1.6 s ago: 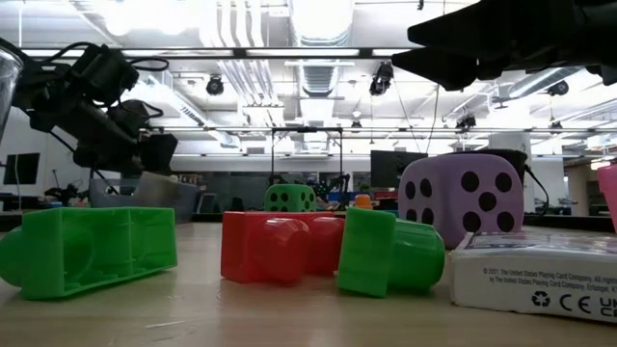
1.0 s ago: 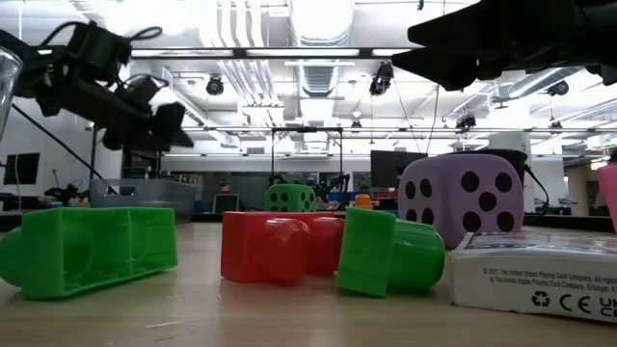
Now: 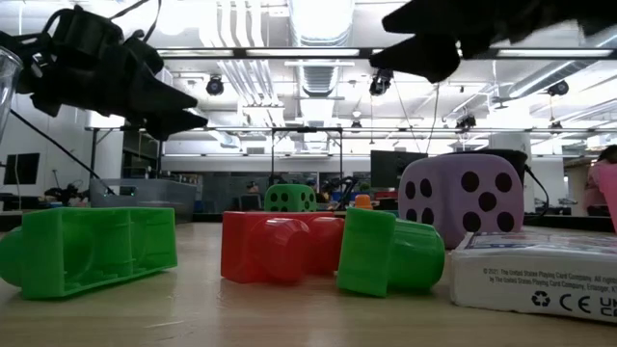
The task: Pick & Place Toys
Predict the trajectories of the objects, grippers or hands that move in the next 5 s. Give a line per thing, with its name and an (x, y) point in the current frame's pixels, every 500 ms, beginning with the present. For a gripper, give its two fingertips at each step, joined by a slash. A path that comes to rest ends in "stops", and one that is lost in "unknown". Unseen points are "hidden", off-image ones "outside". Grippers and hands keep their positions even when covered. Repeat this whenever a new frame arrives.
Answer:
white playing card box: (545, 275) (545, 275) (545, 275) (545, 275) (544, 275) (538, 273) (532, 272) (519, 262) (495, 237) (457, 211) (429, 137)
green four-stud block: (389, 253) (389, 253) (389, 253) (389, 253) (389, 252) (386, 252) (383, 252) (373, 251) (356, 249) (335, 246) (321, 242)
red toy block: (283, 248) (283, 248) (283, 248) (283, 248) (283, 248) (283, 248) (282, 248) (278, 248) (270, 247) (260, 243) (254, 239)
robot's left gripper: (207, 123)/(196, 106) (205, 130)/(193, 114) (204, 133)/(192, 117) (203, 133)/(192, 118) (203, 135)/(191, 120) stops
robot's right gripper: (385, 27)/(371, 64) outside/(388, 51) outside/(507, 145) outside/(486, 157) outside/(471, 161) outside/(511, 231) outside/(469, 229) outside/(450, 240) (591, 289)/(434, 248) (495, 246)/(462, 233) (483, 178)/(471, 174)

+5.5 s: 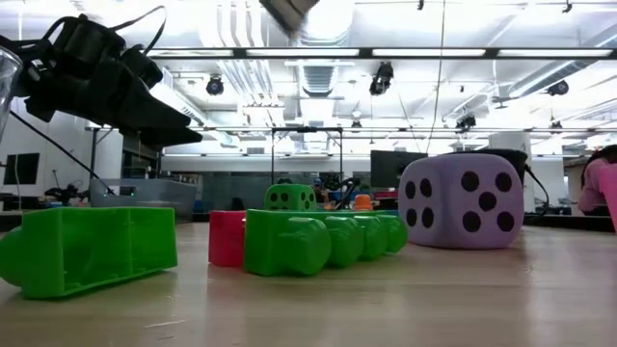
white playing card box: (288, 4) (201, 13) (228, 77) (226, 75) (226, 73) (226, 74) (227, 80) (221, 81) (209, 90) (204, 102) (183, 133)
robot's left gripper: (201, 138)/(189, 124) (201, 114)/(180, 96) (199, 88)/(176, 67) (202, 75)/(182, 53) (229, 79)/(211, 57) (236, 78)/(229, 68) (232, 77)/(229, 74) (228, 82)/(224, 78) (212, 85)/(209, 82) (209, 103)/(209, 100) (183, 134)/(186, 132)
robot's right gripper: outside (190, 47)/(191, 50) (221, 102)/(223, 104) (218, 100)/(221, 102) (217, 99)/(220, 100) (217, 98)/(219, 100) (211, 94)/(221, 101) (225, 120)/(239, 128) (289, 71)/(293, 86) (385, 43)/(378, 64) (376, 46)/(370, 66)

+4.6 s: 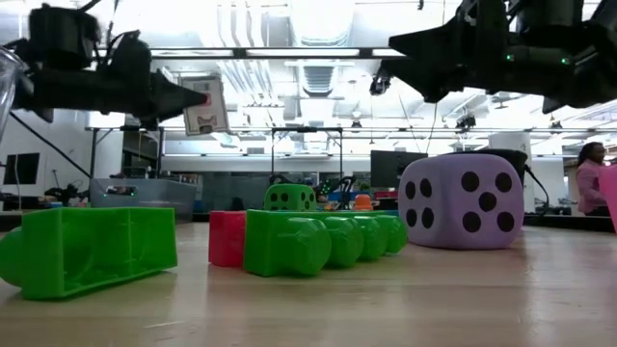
white playing card box: (203, 104) (178, 140) (159, 170) (153, 183) (149, 190) stops
robot's left gripper: (204, 103)/(205, 100) (177, 142)/(181, 140) (160, 164)/(165, 164) (153, 171)/(167, 170) (154, 161)/(174, 158) (187, 134)/(195, 124) (212, 127)/(216, 121) (249, 145)/(255, 151) (285, 174)/(291, 189) (287, 186)/(294, 203) (288, 196)/(289, 198)
robot's right gripper: (389, 41)/(381, 62) (372, 48)/(367, 68) (367, 52)/(362, 72) (367, 53)/(362, 73) (366, 54)/(362, 73) (365, 61)/(362, 79) (363, 71)/(363, 87) (363, 76)/(363, 90) (363, 81)/(363, 94) stops

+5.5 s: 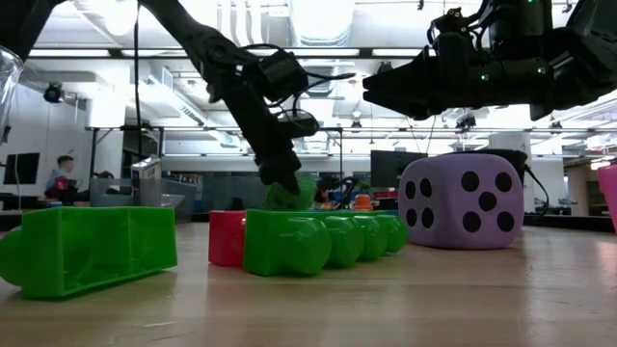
green foam die: (290, 195) (285, 201) (282, 203) (282, 203) (282, 203) (283, 203) (285, 203) (285, 203) (287, 201) (293, 191) (301, 177)
robot's left gripper: (294, 195)/(294, 195) (298, 176)/(298, 176) (272, 173)/(272, 173) (280, 165)/(281, 180) (280, 166)/(282, 188) (276, 185)/(280, 208) (276, 200)/(279, 214) (276, 201)/(279, 214) (282, 193)/(284, 206) (285, 174)/(286, 184) (294, 158)/(295, 163)
robot's right gripper: (362, 83)/(362, 95) (363, 89)/(363, 101) (362, 88)/(362, 101) (362, 88)/(362, 101) (362, 88)/(362, 101) (361, 88)/(362, 100) (361, 87)/(361, 100) (361, 87)/(361, 100) (361, 87)/(361, 100) (361, 89)/(361, 101) (375, 24)/(363, 46)

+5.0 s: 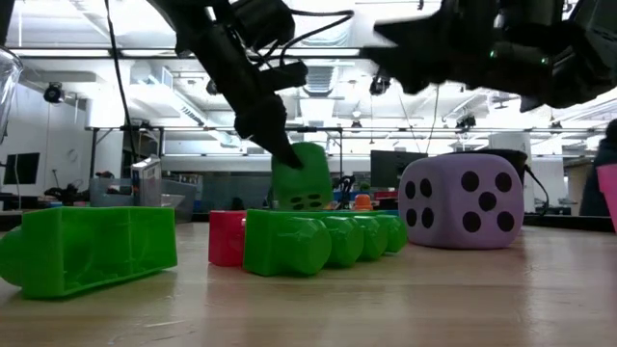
green foam die: (301, 177) (291, 147) (214, 73) (77, 3) (0, 5) hidden hidden hidden hidden hidden hidden
clear plastic cup: (3, 101) (3, 101) (3, 101) (3, 101) (4, 103) (8, 114) (12, 125) stops
robot's left gripper: (294, 158)/(295, 163) (285, 125)/(282, 124) (202, 69)/(194, 63) outside outside outside outside (105, 32)/(58, 10) (176, 90)/(160, 82) (202, 118)/(194, 115) (202, 117)/(194, 115)
robot's right gripper: (375, 24)/(363, 46) (391, 2)/(371, 29) (390, 3)/(371, 30) (389, 8)/(369, 36) (389, 10)/(369, 39) (388, 12)/(368, 40) (387, 15)/(368, 43) (383, 38)/(365, 66) (372, 82)/(358, 104) (450, 70)/(425, 91) (487, 150)/(450, 133)

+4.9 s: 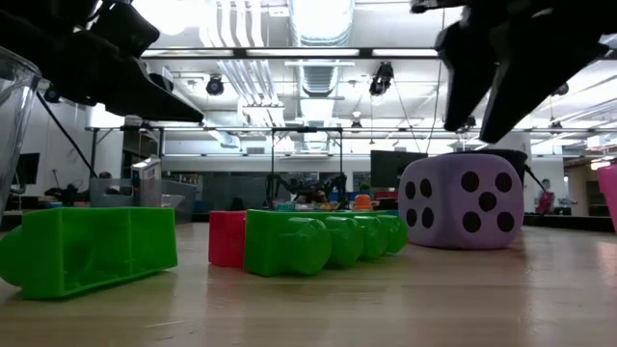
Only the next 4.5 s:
purple foam die: (461, 201) (461, 201) (459, 201) (474, 196) (458, 139) (381, 55) (327, 27) (302, 39) (302, 49) (309, 51)
robot's left gripper: (202, 117)/(194, 115) (202, 117)/(194, 115) (202, 117)/(193, 114) (202, 117)/(193, 115) (202, 118)/(192, 115) (201, 118)/(192, 115) (199, 69)/(177, 56) (236, 65)/(204, 23) (281, 78)/(249, 41) (300, 79)/(285, 53)
robot's right gripper: (489, 143)/(454, 132) (494, 200)/(452, 161) (485, 220)/(459, 189) (487, 197)/(473, 184) (485, 121)/(474, 117) (397, 5)/(390, 16) (364, 24)/(359, 32) (338, 33)/(334, 39) (334, 43)/(331, 47) (331, 30)/(329, 33)

